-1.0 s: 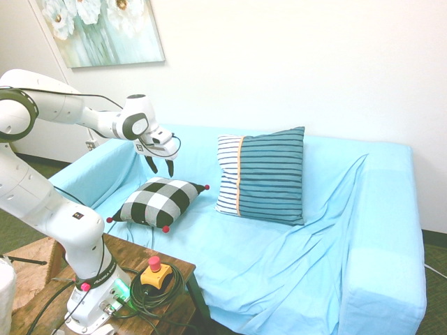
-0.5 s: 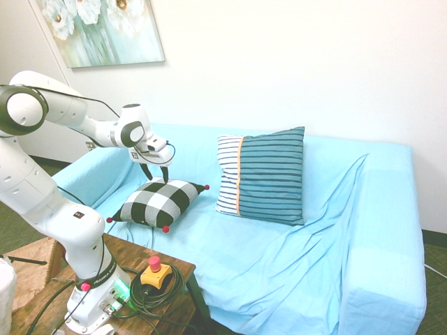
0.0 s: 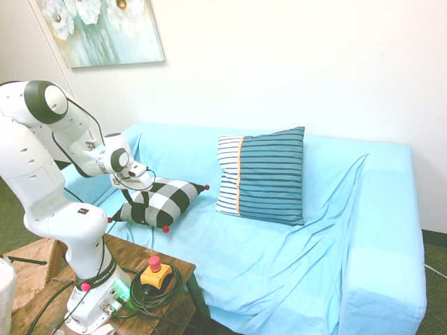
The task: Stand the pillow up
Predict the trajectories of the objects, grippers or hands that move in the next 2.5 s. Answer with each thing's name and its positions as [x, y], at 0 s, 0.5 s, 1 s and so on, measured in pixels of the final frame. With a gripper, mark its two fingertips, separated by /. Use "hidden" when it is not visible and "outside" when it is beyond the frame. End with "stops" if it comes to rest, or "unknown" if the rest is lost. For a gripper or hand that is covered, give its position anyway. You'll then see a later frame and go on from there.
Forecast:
black and white checkered pillow: [158, 202] [158, 202] [159, 201] [162, 198] [171, 179] [181, 167]
gripper: [147, 206]/[134, 204] [142, 232]/[128, 230] [141, 236]/[129, 233] [151, 219]/[139, 217] [159, 184]/[148, 181] [176, 151]/[164, 149]

